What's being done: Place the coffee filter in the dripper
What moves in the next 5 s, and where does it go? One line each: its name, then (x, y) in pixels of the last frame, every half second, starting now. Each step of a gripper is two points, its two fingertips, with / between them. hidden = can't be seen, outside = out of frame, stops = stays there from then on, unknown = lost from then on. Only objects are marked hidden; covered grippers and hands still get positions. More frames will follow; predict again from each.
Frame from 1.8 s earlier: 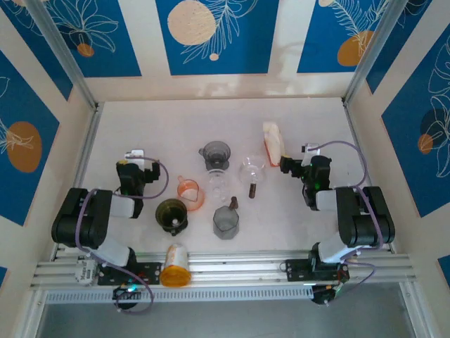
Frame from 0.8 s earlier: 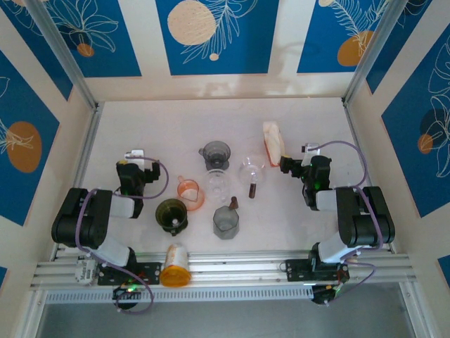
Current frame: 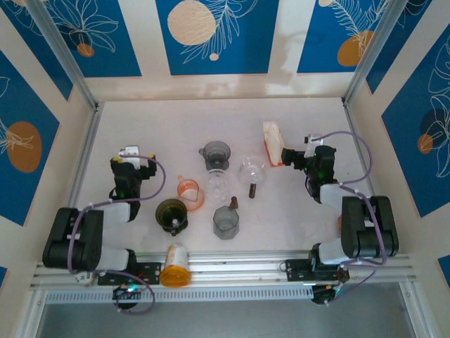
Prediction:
dark green coffee dripper: (172, 215) (172, 215) (172, 215) (172, 215) (172, 214) (170, 211) (178, 204) (208, 203) (229, 211) stops
robot's left gripper: (122, 157)/(148, 155) (105, 161)/(125, 144) (129, 158)/(144, 144) (153, 177)/(163, 171) (155, 215)/(163, 211) (160, 213)/(161, 213) (154, 198)/(154, 198) (206, 199)/(206, 199) (217, 205)/(218, 205) (213, 207)/(214, 208) (204, 206)/(220, 207)
robot's right gripper: (287, 149)/(310, 149) (296, 139)/(320, 146) (290, 145)/(310, 158) (245, 175)/(266, 174) (247, 176)/(270, 174) (250, 173)/(274, 172) (257, 171)/(280, 171) (266, 170)/(290, 172) stops

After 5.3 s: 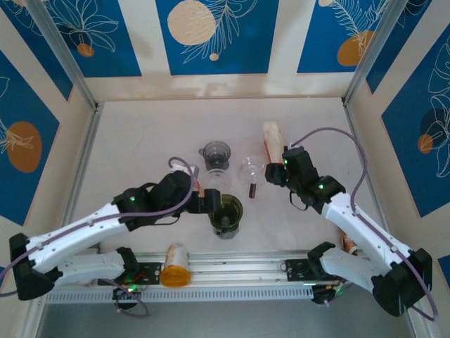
white paper coffee filter: (274, 144) (274, 144) (274, 144) (274, 144) (275, 145) (276, 146) (269, 161) (259, 196) (248, 200) (238, 204) (229, 208)
robot's left gripper: (192, 196)/(217, 196) (178, 192)/(203, 193) (177, 194)/(202, 195) (177, 193)/(202, 194) (176, 194)/(201, 195) (176, 194)/(201, 195) (176, 194)/(200, 194) (172, 191)/(196, 192) (172, 191)/(196, 192) (178, 193)/(201, 195) (194, 194)/(213, 197)
robot's right gripper: (271, 169)/(287, 170) (273, 145)/(282, 146) (273, 142)/(282, 141) (274, 145)/(280, 144) (276, 144)/(277, 144) (282, 143)/(283, 142) (281, 155)/(281, 155) (270, 190)/(271, 190) (249, 203)/(250, 203) (240, 201)/(241, 201) (237, 199)/(238, 199)

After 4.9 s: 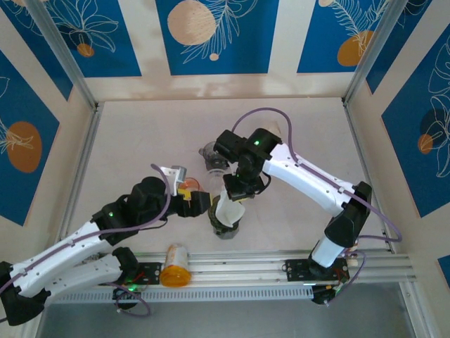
robot's left gripper: (191, 192)/(211, 195) (200, 199)/(216, 202) (198, 201)/(214, 203) (199, 201)/(215, 202) (199, 203)/(218, 204) (198, 202)/(211, 203) stops
robot's right gripper: (237, 199)/(238, 199) (231, 199)/(234, 197) (233, 204)/(247, 198) (238, 204)/(240, 203) (238, 204)/(238, 204) (234, 205)/(246, 200) (240, 209)/(254, 204) (233, 205)/(251, 199) (233, 208)/(249, 202) (230, 212)/(246, 205) (233, 206)/(250, 200)

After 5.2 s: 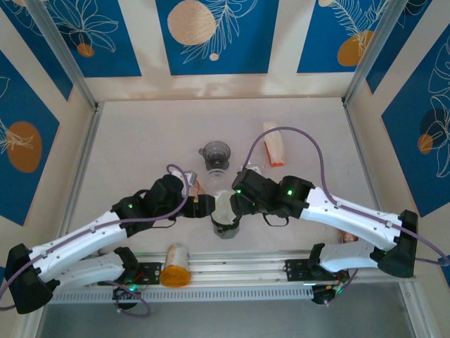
robot's left gripper: (197, 202)/(214, 202) (198, 201)/(212, 202) (203, 198)/(219, 199) (208, 201)/(212, 201) stops
robot's right gripper: (237, 203)/(254, 197) (242, 206)/(254, 202) (241, 205)/(253, 202) (241, 206)/(253, 202) (234, 209)/(252, 204) (240, 208)/(253, 205) (232, 201)/(250, 196) (228, 209)/(245, 201) (228, 211)/(245, 203) (228, 211)/(245, 204) (239, 199)/(258, 193)

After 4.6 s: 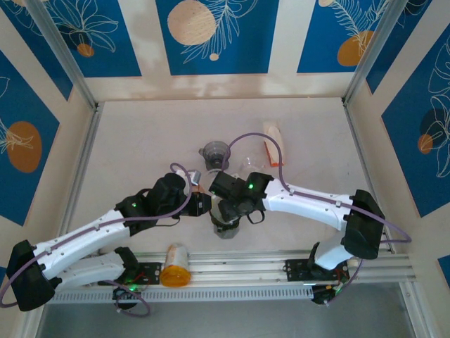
dark green coffee dripper: (226, 212) (226, 212) (226, 212) (226, 212) (226, 212) (226, 212) (226, 212) (226, 212) (222, 210) (213, 202) (199, 193)
white paper coffee filter: (225, 207) (226, 207) (226, 207) (226, 207) (226, 207) (226, 207) (226, 207) (226, 207) (223, 205) (213, 197) (199, 187)
orange glass pitcher: (191, 192) (191, 192) (191, 192) (190, 192) (190, 192) (190, 192) (189, 194) (188, 197) (178, 200) (160, 184) (149, 167)
grey pitcher with wooden handle: (226, 221) (226, 221) (226, 221) (226, 221) (226, 221) (226, 221) (226, 221) (226, 221) (224, 219) (215, 213) (203, 204)
clear glass cup: (219, 184) (219, 184) (219, 184) (219, 184) (219, 184) (219, 184) (219, 184) (219, 184) (218, 184) (217, 181) (214, 175)
robot's left gripper: (209, 201)/(212, 201) (208, 201)/(213, 201) (204, 199)/(216, 198) (182, 195)/(192, 191) (170, 197)/(182, 191) (174, 190)/(180, 187) (175, 190)/(180, 189) (175, 195)/(175, 195) (163, 202)/(163, 202) (145, 185)/(145, 185) (131, 169)/(131, 169)
robot's right gripper: (228, 211)/(245, 203) (247, 200)/(265, 195) (262, 222)/(279, 220) (256, 235)/(269, 234) (253, 237)/(265, 235) (252, 238)/(263, 236) (247, 238)/(258, 236) (241, 235)/(252, 233) (235, 235)/(245, 233) (223, 226)/(231, 225) (208, 220)/(217, 219)

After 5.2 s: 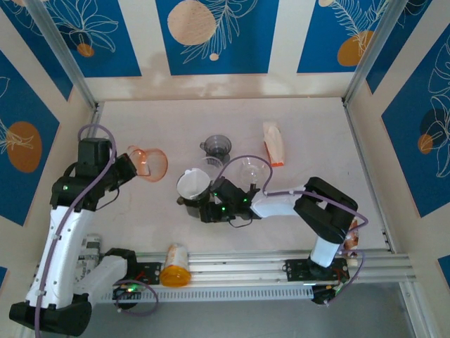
dark green coffee dripper: (193, 189) (176, 176) (167, 169) stops
white paper coffee filter: (193, 184) (176, 170) (167, 163) stops
orange glass pitcher: (148, 164) (149, 153) (153, 149) (180, 160) (226, 196) (230, 215) stops
grey pitcher with wooden handle: (198, 201) (183, 189) (174, 182) stops
clear glass cup: (212, 172) (204, 162) (199, 156) stops
robot's left gripper: (130, 167)/(131, 166) (129, 153)/(129, 153) (135, 151)/(135, 151) (161, 159)/(162, 159) (210, 190)/(211, 190) (219, 206)/(219, 206) (219, 208)/(225, 209) (197, 189)/(222, 193) (174, 192)/(200, 195) stops
robot's right gripper: (203, 216)/(211, 215) (185, 203)/(194, 203) (179, 196)/(189, 196) (212, 208)/(224, 206) (266, 206)/(279, 206) (270, 211)/(284, 211) (267, 210)/(282, 210) (248, 184)/(264, 184) (227, 137)/(240, 139) (228, 132)/(239, 134) (224, 140)/(230, 141)

